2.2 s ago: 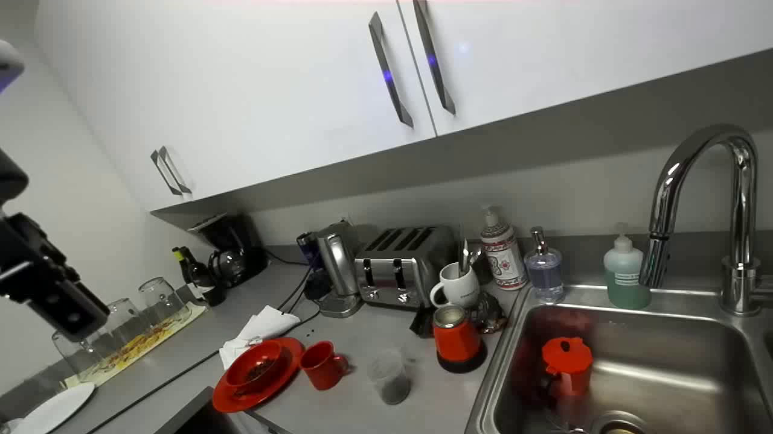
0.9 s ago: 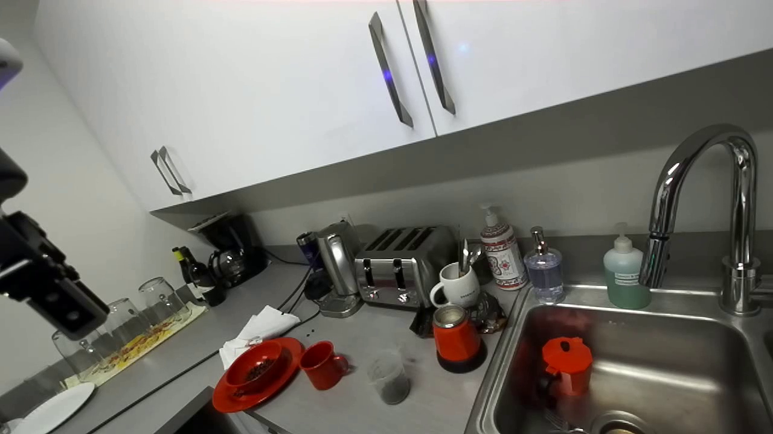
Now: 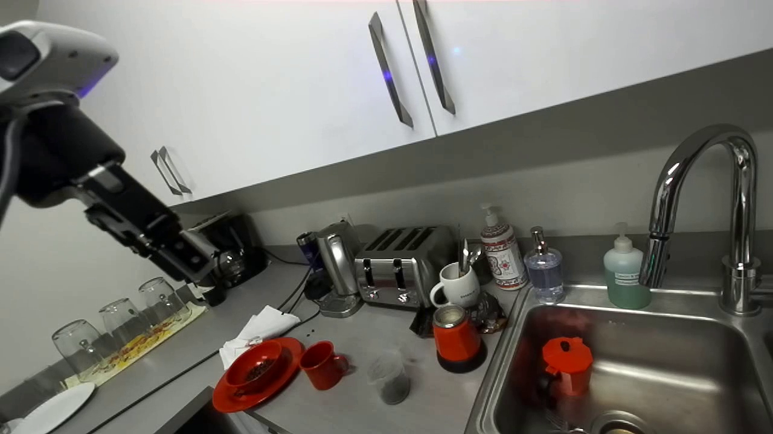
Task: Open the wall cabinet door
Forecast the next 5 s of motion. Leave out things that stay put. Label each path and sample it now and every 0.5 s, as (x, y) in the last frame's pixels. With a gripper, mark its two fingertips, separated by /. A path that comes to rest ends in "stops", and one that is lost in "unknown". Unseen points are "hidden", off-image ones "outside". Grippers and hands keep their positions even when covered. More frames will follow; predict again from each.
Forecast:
gripper: (204, 275)/(188, 278) (294, 191)/(265, 207) (334, 156)/(300, 172) (347, 124)/(310, 140) (364, 90)/(325, 109) (382, 79)/(341, 98) (391, 78)/(350, 96) (392, 77)/(350, 94) (394, 81)/(353, 98) (406, 85)/(365, 104) (413, 80)/(373, 101)

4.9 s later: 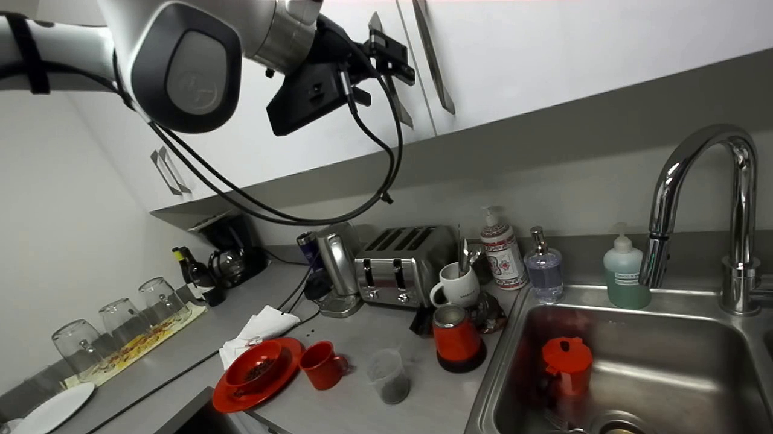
white cabinet door: (321, 76) (321, 76) (321, 76) (320, 76) (319, 77) (314, 78) (308, 80) (302, 82) (293, 84) (282, 87) (270, 90)
gripper: (412, 79)/(372, 100) (411, 87)/(389, 98) (400, 93)/(393, 96) (400, 93)/(393, 96) (395, 95)/(388, 98) (383, 99)/(376, 103) (370, 104)/(363, 108) (358, 108)/(352, 112) (343, 113)/(336, 118) (321, 121)/(315, 126) (299, 129)/(293, 134)

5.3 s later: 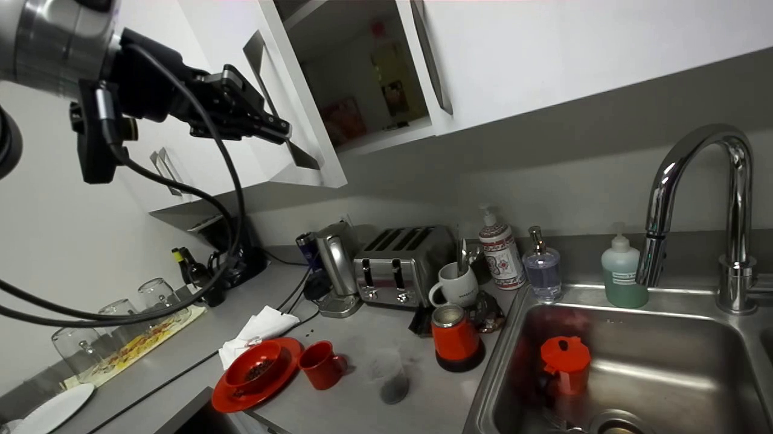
white cabinet door: (263, 92) (252, 95) (242, 98) (229, 100) (218, 102) (212, 102) stops
gripper: (290, 132)/(285, 137) (274, 137)/(270, 142) (254, 145)/(250, 149) (240, 150)/(237, 154) (244, 182)/(237, 197) (245, 241)/(226, 270) (252, 275)/(224, 311) (265, 285)/(228, 323) (271, 274)/(228, 310) (269, 272)/(224, 307) (254, 282)/(208, 318)

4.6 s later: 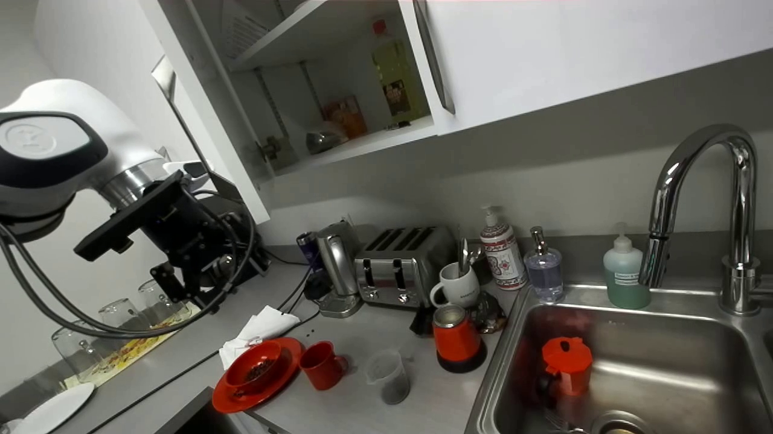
gripper: (268, 274)/(222, 309) (251, 284)/(204, 320) (238, 287)/(189, 325) (239, 289)/(190, 327) (227, 303)/(174, 342) (201, 312)/(141, 357) (180, 317)/(112, 364) (183, 295)/(112, 329) (208, 250)/(142, 269) (214, 209)/(146, 219) (231, 175)/(158, 182)

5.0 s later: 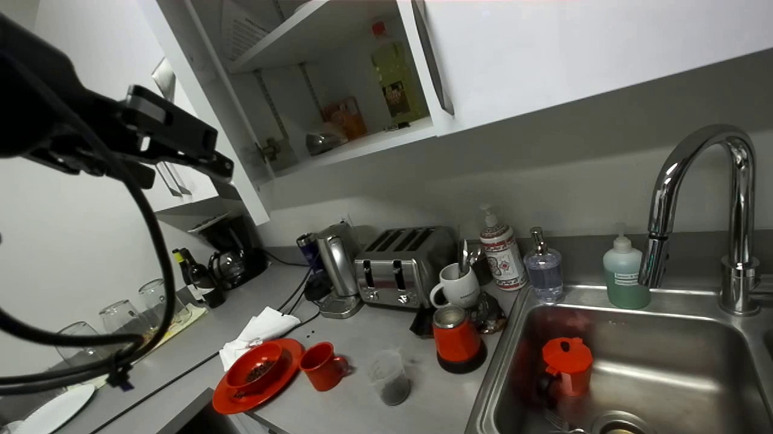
white cabinet door: (211, 102) (211, 102) (211, 102) (211, 102) (211, 102) (209, 103) (204, 103) (190, 105) (169, 107) (140, 110) (124, 117)
gripper: (231, 175)/(158, 182) (274, 143)/(201, 140) (276, 126)/(199, 113) (276, 124)/(191, 100) (276, 144)/(196, 120) (262, 168)/(190, 151) (255, 182)/(185, 169) (246, 202)/(174, 199) (214, 225)/(138, 233) (182, 245)/(103, 262) (145, 266)/(62, 291)

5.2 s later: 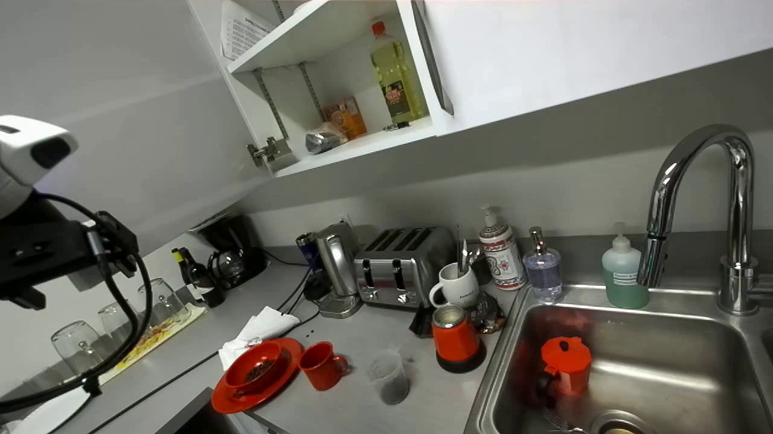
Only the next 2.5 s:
gripper: (132, 275)/(50, 304) (128, 313)/(55, 345) (143, 321)/(74, 353) (166, 328)/(101, 358) (189, 328)/(130, 354) (191, 327)/(131, 352)

